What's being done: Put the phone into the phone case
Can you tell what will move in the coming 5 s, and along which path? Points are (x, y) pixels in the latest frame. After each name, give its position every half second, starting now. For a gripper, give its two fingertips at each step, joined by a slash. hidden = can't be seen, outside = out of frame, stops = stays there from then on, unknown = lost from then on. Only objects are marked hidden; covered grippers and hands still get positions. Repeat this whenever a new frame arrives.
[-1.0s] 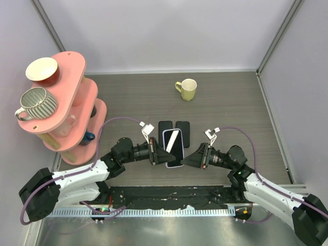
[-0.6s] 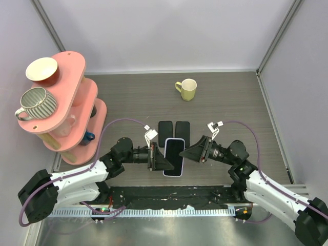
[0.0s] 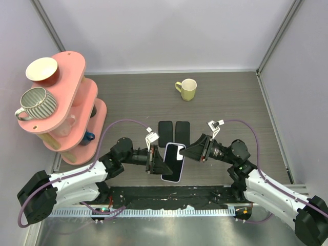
phone in lilac case: (173, 162) (173, 161) (174, 162) (174, 157) (175, 155) (180, 148) (191, 139) (203, 131) (201, 133) stops
robot's left gripper: (172, 171)/(172, 172) (172, 170)/(172, 171) (173, 171)/(173, 171) (174, 165)/(175, 166) (175, 164)/(176, 164) (168, 154)/(175, 159) (151, 145)/(163, 153) (148, 146)/(160, 155) (148, 146)/(160, 155) (148, 146)/(159, 155) (147, 143)/(159, 152)
robot's right gripper: (180, 152)/(180, 150) (179, 150)/(180, 149) (180, 149)/(180, 148) (180, 156)/(180, 156) (180, 155)/(180, 155) (184, 148)/(185, 148) (199, 132)/(201, 133) (205, 130)/(207, 130) (202, 131)/(204, 132) (204, 127)/(215, 132) (209, 123)/(223, 128)

